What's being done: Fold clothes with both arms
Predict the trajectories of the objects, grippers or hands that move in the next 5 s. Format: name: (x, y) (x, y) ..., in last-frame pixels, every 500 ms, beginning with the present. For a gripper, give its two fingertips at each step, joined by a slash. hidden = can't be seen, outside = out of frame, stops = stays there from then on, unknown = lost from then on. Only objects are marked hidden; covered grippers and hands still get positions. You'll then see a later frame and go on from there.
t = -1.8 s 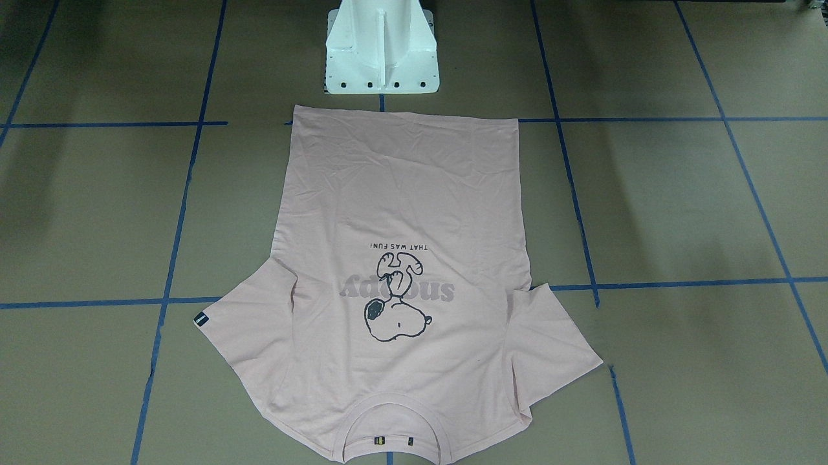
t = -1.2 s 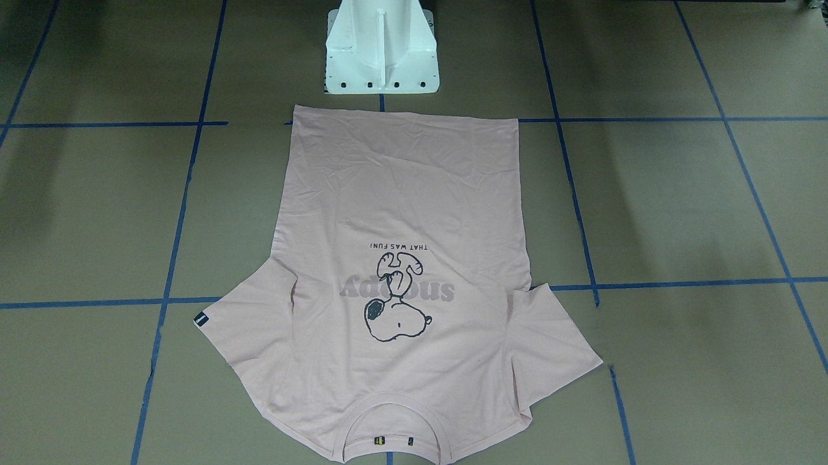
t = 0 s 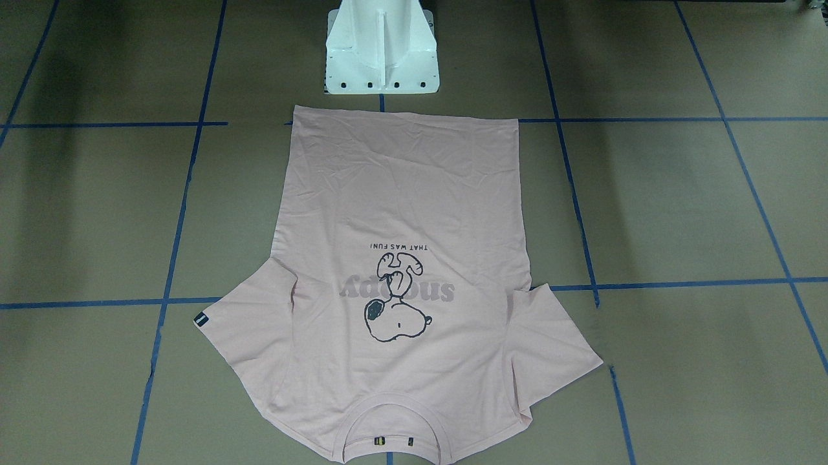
robot's left gripper: outside outside (782, 289)/(723, 252) (718, 300)/(663, 267) stops
robot's right gripper: outside outside (47, 267)/outside (177, 313)/(127, 316) (211, 325)/(175, 325) (214, 326)/(185, 325) (209, 327)/(187, 326) (209, 329)/(208, 329) (236, 335)/(235, 335) (277, 333)/(276, 332) (299, 323)/(298, 323)

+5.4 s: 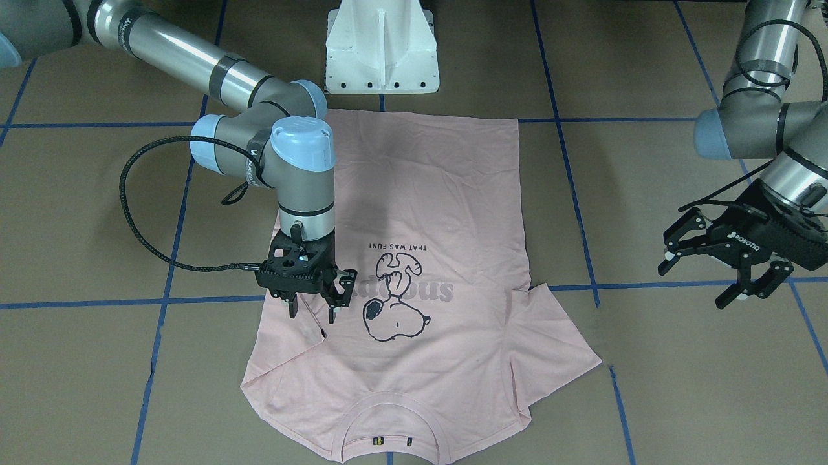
robot's left gripper: (715, 305)/(661, 274) (696, 325)/(651, 305) (631, 343)/(603, 338) (613, 367)/(589, 365) (606, 368)/(583, 367) (593, 365)/(587, 365) (586, 364)/(585, 364) (562, 341)/(561, 341) (494, 327)/(493, 327) (477, 346)/(473, 346) (496, 313)/(457, 309)
robot's right gripper: (330, 325)/(298, 321) (305, 323)/(248, 322) (203, 295)/(141, 306) (185, 289)/(123, 300) (182, 290)/(120, 300) (181, 292)/(119, 301) (182, 291)/(119, 301) (183, 291)/(120, 301) (184, 291)/(122, 300) (189, 289)/(127, 299) (221, 266)/(161, 276)

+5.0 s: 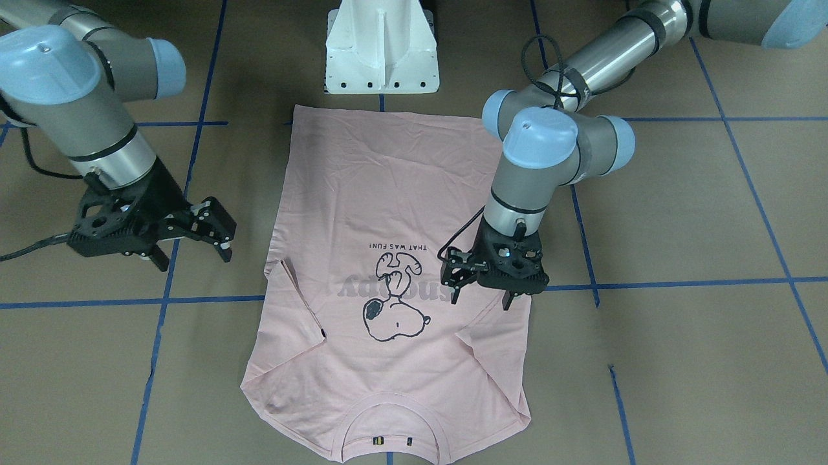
robot's left gripper: (499, 308)/(457, 303) (518, 236)/(470, 222) (530, 170)/(487, 156) (523, 141)/(496, 138) (525, 131)/(499, 129) (521, 126)/(501, 124) (520, 126)/(504, 124) (517, 125)/(505, 124) (515, 123)/(505, 122) stops
robot's right gripper: (228, 261)/(169, 271) (303, 177)/(254, 183) (318, 107)/(276, 109) (321, 93)/(283, 92) (321, 93)/(282, 92) (320, 92)/(281, 92) (320, 93)/(281, 92) (319, 93)/(280, 92) (319, 93)/(280, 92) (318, 94)/(281, 92) (310, 105)/(289, 101)

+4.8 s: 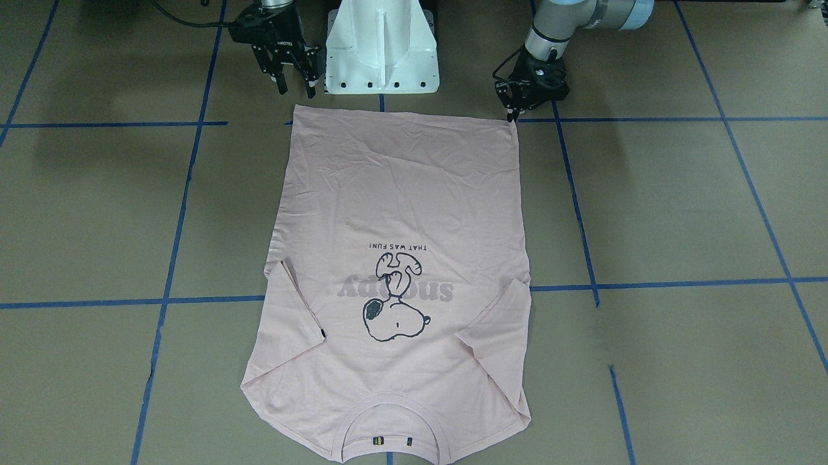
pink Snoopy T-shirt: (397, 292) (397, 292) (397, 292) (397, 292) (397, 292) (397, 292) (397, 292) (397, 292) (397, 288) (396, 253) (395, 218)
robot's left gripper: (509, 122)/(509, 122) (509, 121)/(508, 121) (508, 121)/(507, 121) (507, 120)/(506, 120) (507, 119)/(506, 119) (506, 119)/(506, 119) (506, 119)/(506, 119) (505, 118)/(505, 118) (500, 103)/(499, 103) (496, 41)/(495, 41) outside
robot's right gripper: (314, 99)/(284, 95) (308, 110)/(288, 105) (307, 110)/(288, 105) (304, 111)/(289, 107) (303, 113)/(289, 109) (303, 114)/(291, 110) (300, 113)/(294, 111) (298, 113)/(295, 112) (292, 110)/(292, 110) (264, 52)/(264, 52) (251, 18)/(250, 18)

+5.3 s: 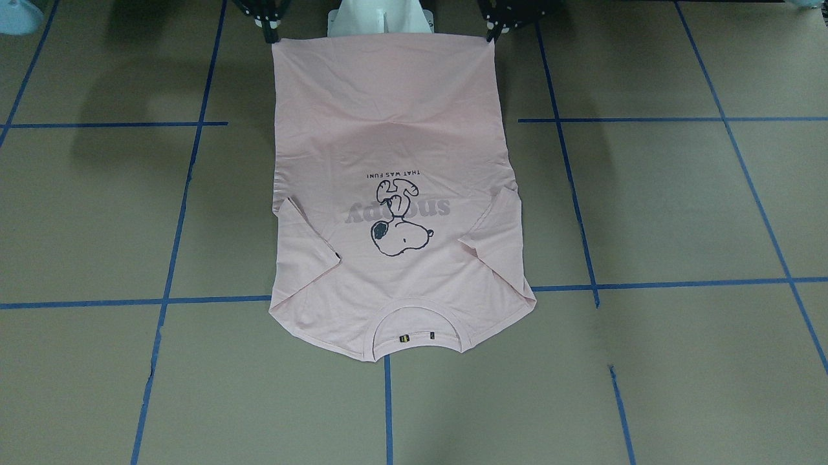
pink Snoopy T-shirt: (395, 196) (397, 219) (400, 243) (402, 256) (404, 262) (404, 262) (404, 262) (404, 262) (404, 262) (406, 263) (417, 267)
robot's left gripper: (491, 41)/(490, 40) (512, 122)/(511, 122) (537, 177)/(536, 177) (548, 247)/(547, 247) (561, 304)/(547, 302) (588, 299)/(539, 288) (586, 243)/(539, 230) (540, 188)/(502, 180) (518, 180)/(496, 176) (514, 180)/(498, 178) (510, 181)/(509, 181)
robot's right gripper: (273, 44)/(273, 44) (295, 122)/(295, 122) (278, 192)/(278, 192) (274, 269)/(273, 269) (262, 342)/(251, 339) (276, 337)/(228, 332) (267, 300)/(214, 299) (275, 271)/(222, 270) stops

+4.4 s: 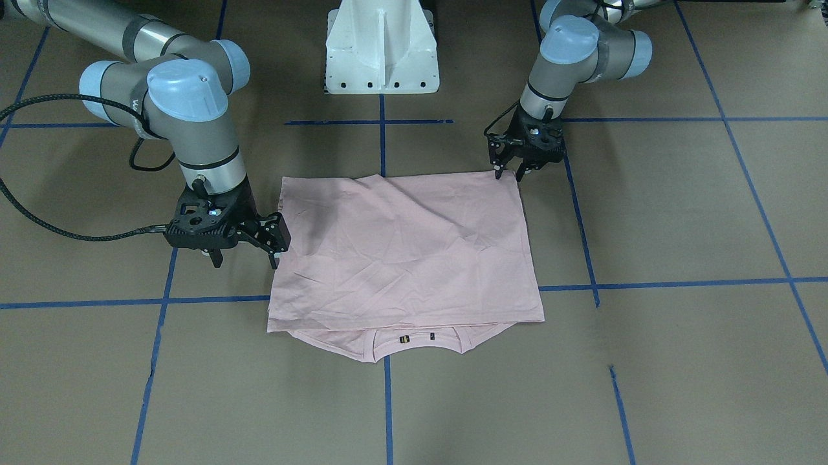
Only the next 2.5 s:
pink Snoopy T-shirt: (404, 262) (414, 266) (424, 269) (441, 290) (460, 315) (477, 337)
robot's left gripper: (516, 180)/(496, 177) (507, 179)/(506, 179) (542, 212)/(541, 212) (593, 306)/(592, 306) (616, 402)/(616, 401) (662, 409)/(647, 406)

